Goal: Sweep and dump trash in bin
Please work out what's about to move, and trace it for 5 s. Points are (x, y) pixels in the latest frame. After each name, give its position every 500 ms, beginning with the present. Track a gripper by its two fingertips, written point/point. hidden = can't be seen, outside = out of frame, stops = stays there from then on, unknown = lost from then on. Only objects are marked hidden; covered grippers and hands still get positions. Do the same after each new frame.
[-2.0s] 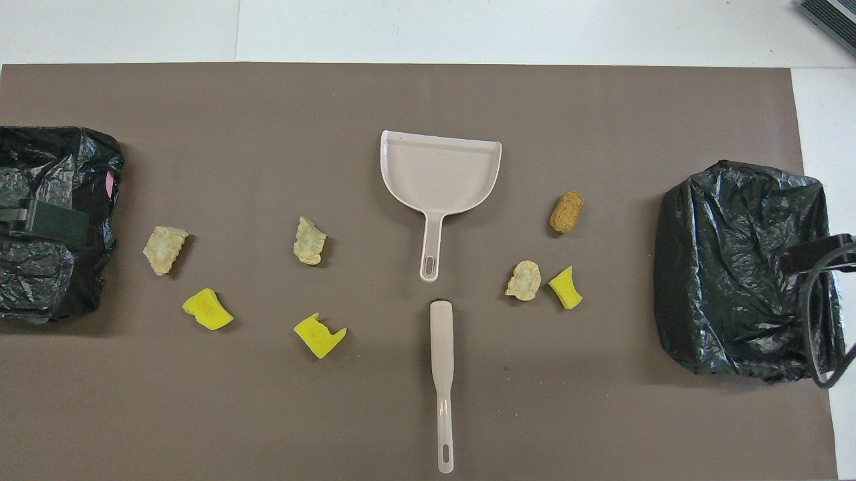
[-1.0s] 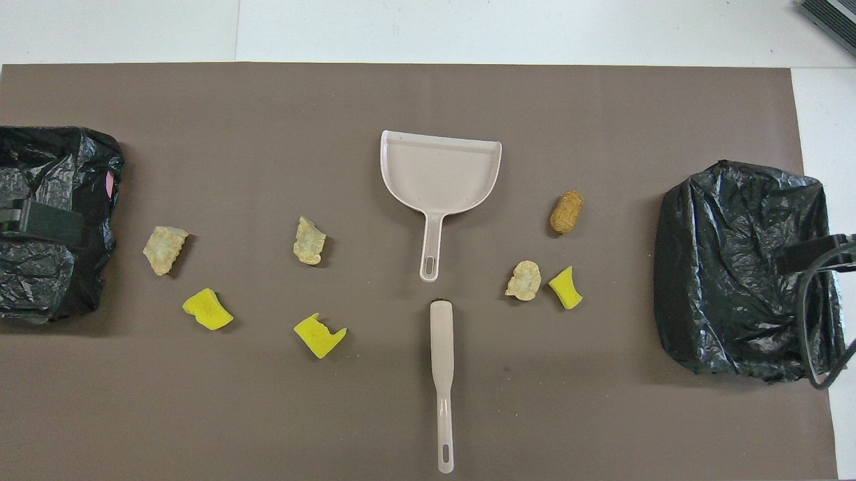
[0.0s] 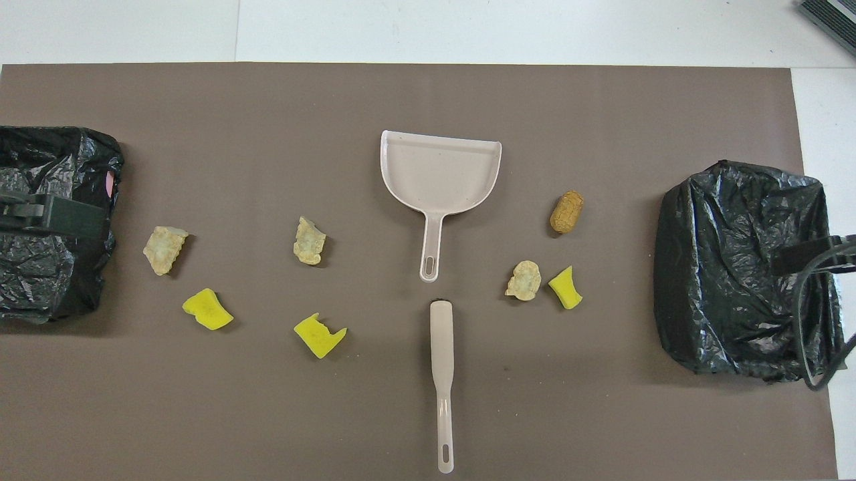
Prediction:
beige hand brush: (443, 385) (443, 385) (443, 385) (443, 385) (443, 385) (443, 385) (443, 385) (436, 389) (403, 387) (330, 357) (243, 307)
robot's left gripper: (102, 229)/(16, 225) (255, 270)/(183, 252) (382, 327)/(320, 310) (438, 379)/(382, 365) (456, 408)/(403, 397) (459, 421)/(408, 410) (459, 426)/(421, 420) (445, 423)/(431, 421) (403, 429)/(389, 425) (335, 409)/(319, 407) (249, 344)/(233, 343)
robot's right gripper: outside/(781, 266) outside/(779, 267) (841, 274)/(767, 277) (815, 257)/(740, 260) (780, 226)/(710, 231) (708, 209)/(642, 217) (606, 226)/(546, 222) (519, 230)/(464, 223) (469, 235)/(418, 227) (460, 245)/(411, 239) (458, 255)/(412, 247)

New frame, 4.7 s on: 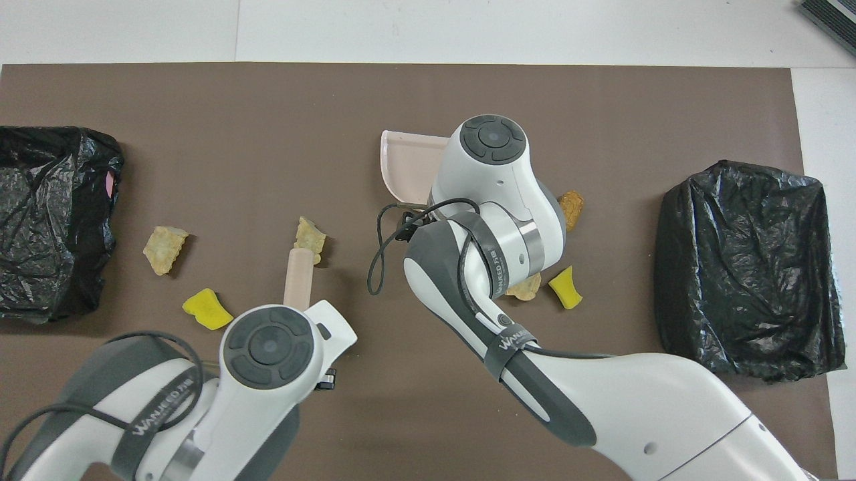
beige dustpan: (439, 190) (439, 190) (436, 186) (432, 170) (467, 153) (484, 176) (480, 212) (466, 259) (458, 281) (462, 290) (464, 294)
beige hand brush: (292, 334) (204, 285) (133, 250) (119, 260) (168, 286) (236, 293) (249, 308) (219, 327) (211, 334) (232, 324) (276, 315)
bread piece with striped crust: (165, 249) (165, 249) (165, 249) (168, 250) (205, 258) (268, 264) (291, 267) (290, 269) (290, 269) (290, 269) (318, 265)
pale food scrap: (309, 242) (309, 242) (309, 242) (309, 242) (309, 242) (312, 242) (314, 242) (314, 242) (314, 242) (314, 242) (324, 232)
yellow and green sponge piece: (207, 309) (207, 309) (207, 309) (207, 309) (212, 310) hidden hidden hidden hidden (259, 302) (297, 291)
robot's left gripper: (296, 381)/(279, 380) (199, 318)/(182, 317) (124, 284)/(107, 283) (113, 297)/(96, 295) (160, 322)/(145, 320) (252, 332)/(237, 330) (265, 337)/(249, 340) (237, 359)/(221, 365) (222, 376)/(205, 382) (244, 356)/(228, 359) (284, 350)/(269, 351)
robot's right gripper: (462, 252)/(413, 244) (454, 253)/(412, 246) (441, 252)/(424, 249) (458, 235)/(441, 238) (523, 214)/(508, 223) (563, 203)/(555, 219) (566, 219)/(563, 236) (541, 260)/(539, 277) (533, 281)/(531, 299) (536, 288)/(535, 305) (541, 291)/(540, 308)

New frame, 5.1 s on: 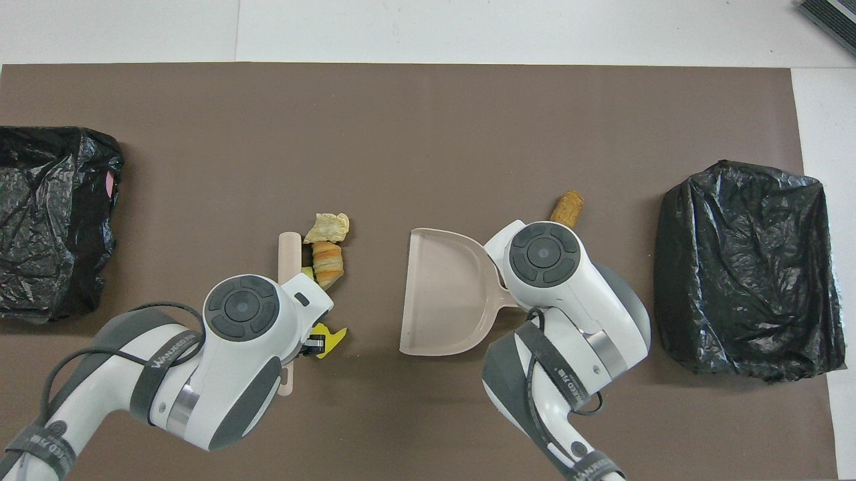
beige dustpan: (464, 294) (464, 294) (464, 294) (464, 294) (464, 294) (462, 298) (463, 297) (467, 298) (466, 297) (458, 290) (439, 271)
beige hand brush: (288, 314) (342, 313) (390, 325) (400, 342) (347, 386) (313, 406) (342, 367) (386, 350) (374, 334) (347, 302) (292, 237)
bread piece with striped crust: (328, 263) (383, 259) (447, 272) (464, 281) (464, 281) (462, 284) (464, 284) (468, 284) (468, 284) (462, 277) (444, 260)
pale food scrap: (328, 228) (347, 214) stops
yellow and green sponge piece: (309, 287) (362, 286) (415, 298) (440, 310) (439, 312) (435, 316) (438, 316) (449, 319) (459, 322) (457, 318) (436, 302)
notched yellow sponge piece: (321, 337) hidden hidden (326, 334) hidden (326, 334) (352, 315) (415, 300) (423, 302) (420, 296) (400, 276)
robot's left gripper: (296, 349)/(281, 349) (350, 347)/(335, 346) (397, 361)/(383, 360) (409, 380)/(393, 380) (367, 422)/(350, 427) (332, 439)/(317, 447) (364, 394)/(351, 401) (412, 394)/(397, 394) (415, 392)/(400, 391) (357, 351)/(342, 349) (281, 274)/(268, 269)
robot's right gripper: (541, 291)/(539, 308) (541, 291)/(539, 308) (541, 292)/(540, 309) (541, 292)/(540, 309) (541, 292)/(540, 309) (538, 296)/(536, 314) (540, 297)/(538, 315) (543, 299)/(541, 316) (543, 299)/(541, 316) (539, 295)/(536, 312) (519, 279)/(515, 296)

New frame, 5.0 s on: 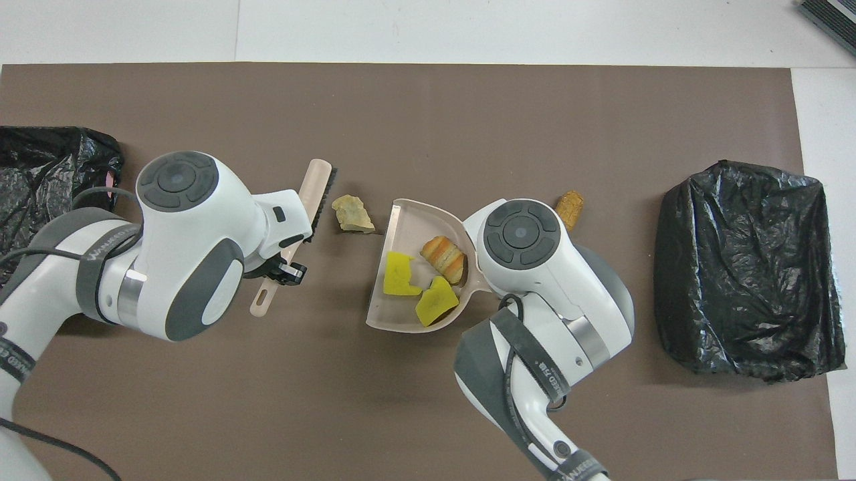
beige dustpan: (439, 270) (443, 283) (444, 286) (444, 285) (444, 285) (445, 280) (447, 266) (457, 246) (492, 211) (562, 183) (671, 194)
beige hand brush: (292, 238) (297, 233) (321, 253) (355, 290) (372, 310) (371, 310) (355, 307) (337, 333) (362, 389) (383, 432) (385, 439)
bread piece with striped crust: (444, 259) (448, 271) (449, 274) (451, 273) (453, 273) (453, 268) (457, 255) (467, 237) (506, 205) (578, 181) (682, 190)
pale food scrap: (352, 214) (352, 214) (375, 230) (410, 256) (424, 265) (423, 259) (427, 245) (439, 225) (478, 189) (552, 160) (658, 174)
yellow and green sponge piece: (436, 301) (440, 312) (441, 315) (440, 314) (440, 314) (439, 310) (443, 296) (453, 278) (488, 248) (557, 223) (662, 234)
notched yellow sponge piece: (400, 275) (405, 287) (407, 289) (409, 291) (412, 296) (411, 292) (411, 277) (420, 258) (455, 223) (527, 195) (631, 205)
robot's left gripper: (285, 279)/(272, 274) (284, 262)/(272, 256) (302, 284)/(290, 277) (346, 330)/(334, 323) (374, 352)/(360, 348) (375, 347)/(361, 346) (361, 342)/(346, 342) (349, 368)/(333, 370) (373, 432)/(358, 434) (394, 480)/outside outside
robot's right gripper: (519, 279)/(515, 297) (521, 293)/(518, 310) (520, 294)/(516, 311) (520, 294)/(516, 311) (520, 294)/(516, 311) (518, 290)/(513, 306) (523, 279)/(518, 296) (539, 264)/(533, 281) (581, 238)/(574, 256) (665, 220)/(657, 238) (770, 230)/(764, 249)

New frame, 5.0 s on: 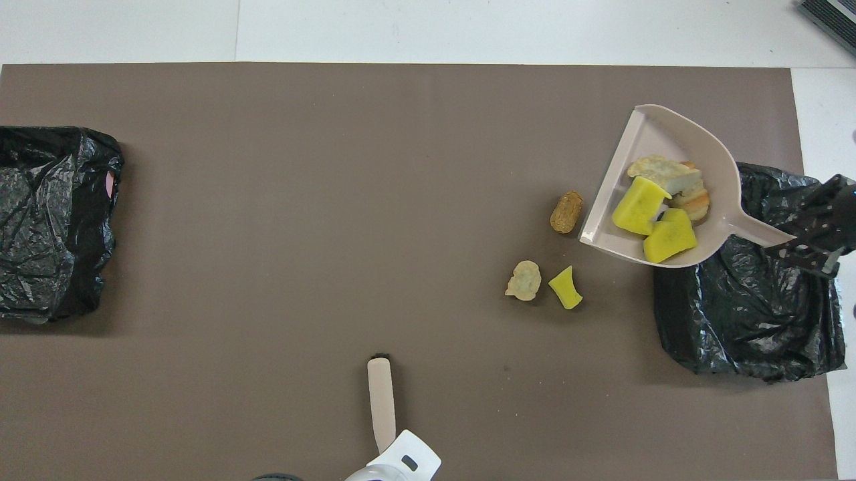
beige dustpan: (679, 195) (786, 228) (821, 257) (825, 261) (827, 255) (828, 247) (829, 243) (823, 239) (828, 238) (834, 231) (808, 222)
bread piece with striped crust: (690, 191) (801, 224) (835, 245) (827, 245) (792, 239) (776, 234) (766, 229) (759, 227) (764, 225) (755, 212) hidden
pale food scrap: (666, 175) (773, 209) (797, 244) (779, 258) (759, 257) (754, 257) (752, 257) (749, 257) (750, 253) (750, 253) hidden
yellow and green sponge piece: (670, 235) (783, 269) (830, 293) (827, 292) (809, 289) (801, 286) (802, 283) hidden (784, 286) (784, 281) hidden
notched yellow sponge piece: (639, 206) (749, 243) (781, 281) (772, 295) (759, 298) (753, 309) stops
robot's left gripper: outside (424, 449)/(372, 447) (394, 337)/(339, 333) (274, 262)/(211, 255) (157, 235)/(83, 229) (112, 233)/(33, 227) (109, 231)/(30, 224) (108, 245)/(30, 234) (106, 249)/(28, 238) stops
robot's right gripper: (778, 232)/(772, 251) outside outside outside outside outside outside outside outside outside outside

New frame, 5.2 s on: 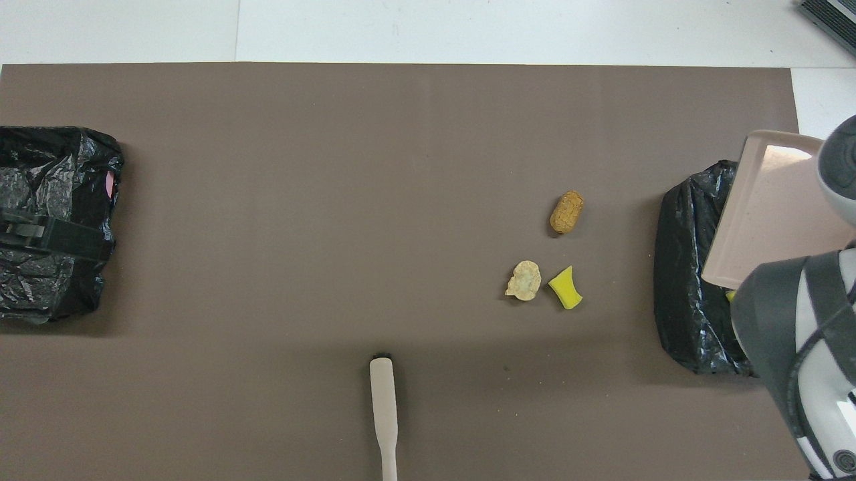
beige dustpan: (796, 218) (703, 203) (623, 192) (544, 185) (476, 181) (418, 184) (393, 195) (377, 209) stops
robot's left gripper: (102, 250)/(22, 239) (101, 250)/(22, 239) (101, 250)/(22, 239) (101, 250)/(22, 239) (101, 250)/(22, 239) (101, 250)/(22, 239) (101, 250)/(22, 239) (101, 250)/(22, 239) (101, 247)/(22, 236) (124, 222)/(48, 211) (220, 197)/(152, 187)
robot's right gripper: outside (820, 254)/(801, 272) (702, 266)/(681, 277) (593, 260)/(572, 265) (508, 247)/(488, 249) (429, 248)/(410, 247) (395, 262)/(377, 261) (384, 267)/(365, 266) (396, 261)/(347, 258) (412, 251)/(357, 246) (449, 301)/(388, 300)

